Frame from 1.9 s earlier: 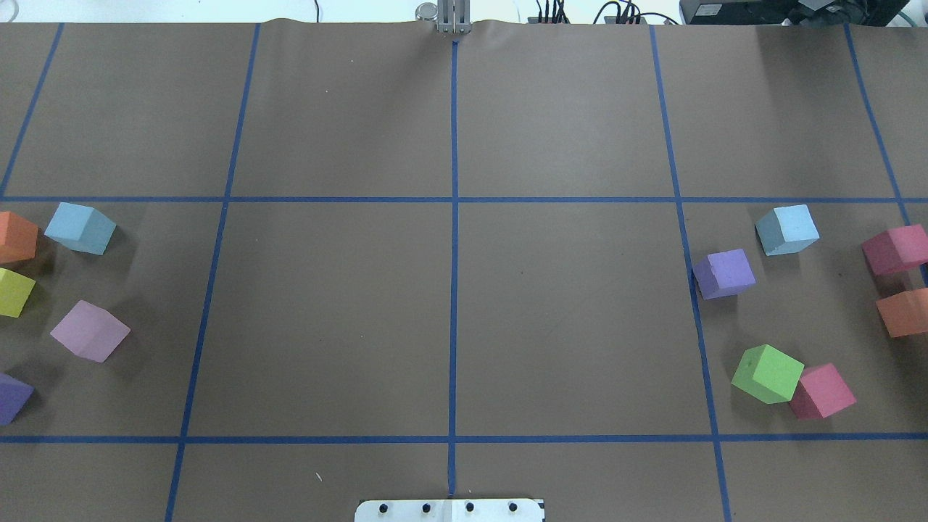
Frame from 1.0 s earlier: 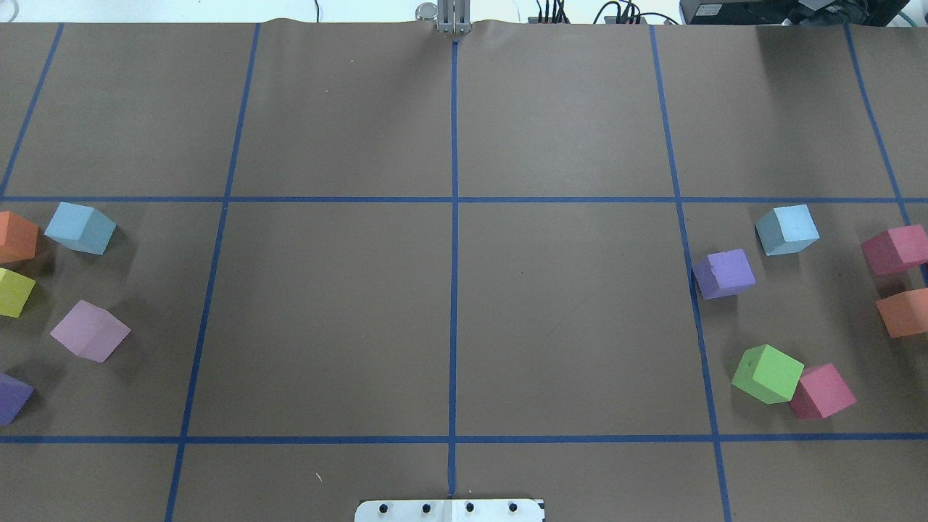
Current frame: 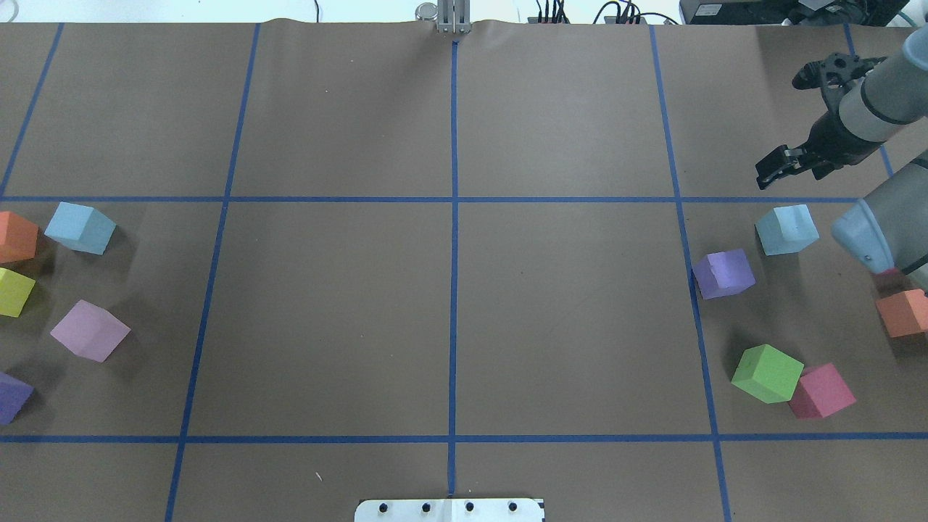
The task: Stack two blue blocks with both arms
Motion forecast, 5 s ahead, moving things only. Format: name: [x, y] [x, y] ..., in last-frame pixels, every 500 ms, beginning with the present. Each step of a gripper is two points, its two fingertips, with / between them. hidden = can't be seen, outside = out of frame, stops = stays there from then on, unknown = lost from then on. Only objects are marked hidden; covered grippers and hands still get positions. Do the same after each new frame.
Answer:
light blue block: [787, 229] [787, 229] [787, 229] [787, 229] [787, 229] [785, 230] [782, 232] [782, 226] [775, 216] [686, 196] [597, 176]
robot's right gripper: [761, 184]/[812, 175] [761, 205]/[812, 195] [766, 217]/[815, 206] [763, 221]/[812, 210] [762, 223]/[810, 212] [761, 229]/[808, 218] [754, 233]/[797, 223] [755, 234]/[785, 227] [754, 215]/[784, 209] [708, 149]/[744, 146] [581, 165]/[620, 167]

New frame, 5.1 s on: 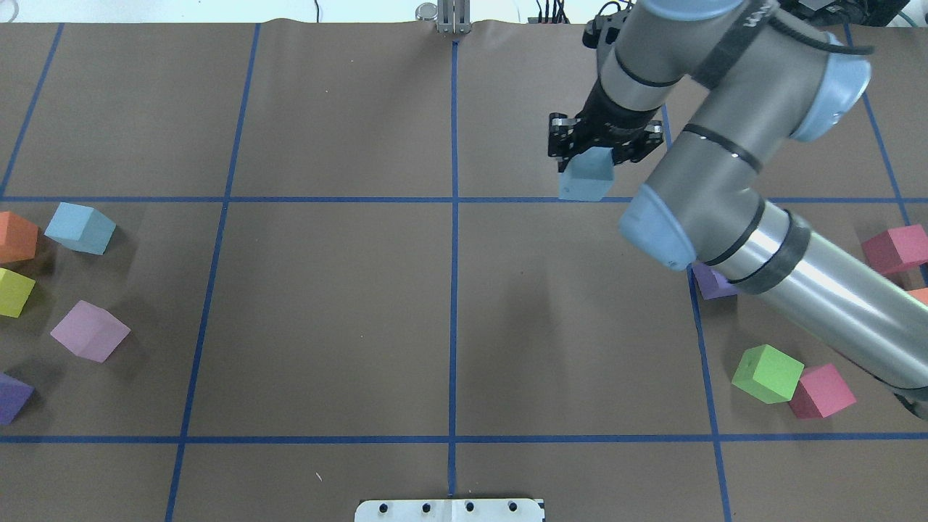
light blue block: [587, 174] [486, 237] [451, 277] stops
robot's left gripper: outside outside outside outside outside outside outside/[14, 139] [30, 164]/[81, 170] [44, 179]/[94, 185] [34, 195]/[84, 201] [46, 205]/[95, 210]
robot's right gripper: [566, 170]/[604, 172] [461, 233]/[497, 237] [436, 272]/[470, 275] [437, 279]/[471, 283] [434, 273]/[479, 276] [534, 163]/[588, 164] [709, 98]/[765, 98] [888, 77]/outside outside outside outside

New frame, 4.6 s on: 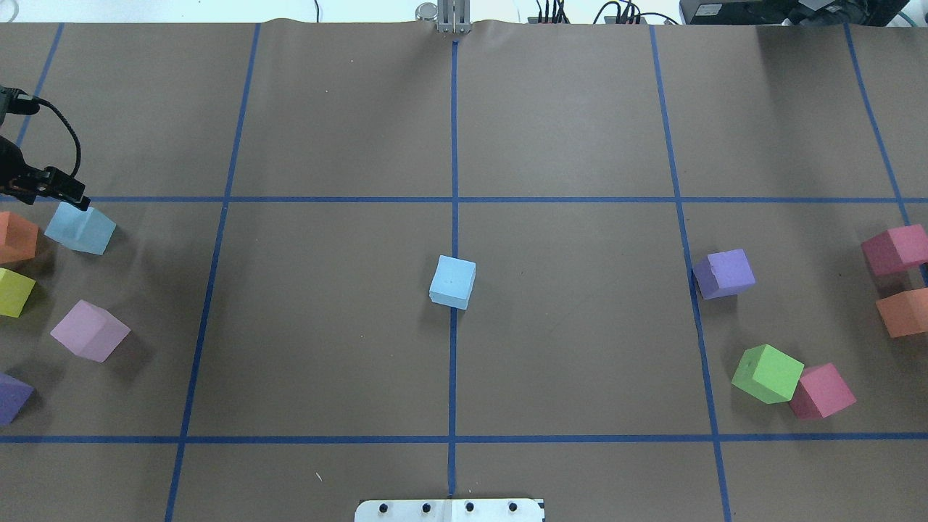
light blue block: [80, 228] [80, 228] [80, 228] [80, 228] [83, 227] [86, 226] [138, 223] [233, 217] [328, 211] [377, 222] [415, 236]
robot's left gripper: [35, 198]/[85, 205] [50, 208]/[99, 213] [49, 216]/[99, 221] [55, 221]/[104, 227] [63, 224]/[103, 230] [70, 226]/[101, 230] [98, 208]/[130, 211] [183, 168]/[219, 167] [308, 199]/[346, 194] [404, 216]/[442, 211] [435, 238]/[472, 234]

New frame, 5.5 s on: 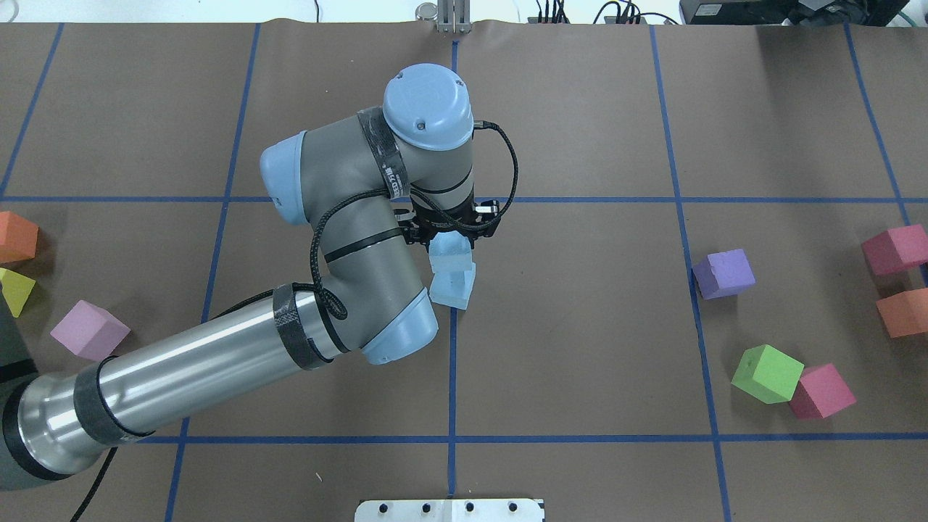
robot's left gripper: [432, 245]/[469, 243] [432, 248]/[469, 246] [432, 260]/[469, 259] [431, 263]/[470, 262] [429, 267]/[470, 266] [415, 268]/[472, 266] [343, 200]/[408, 200] [150, 112]/[218, 116] outside outside outside
robot's right gripper: outside outside outside outside outside outside outside outside outside outside [920, 85]/outside

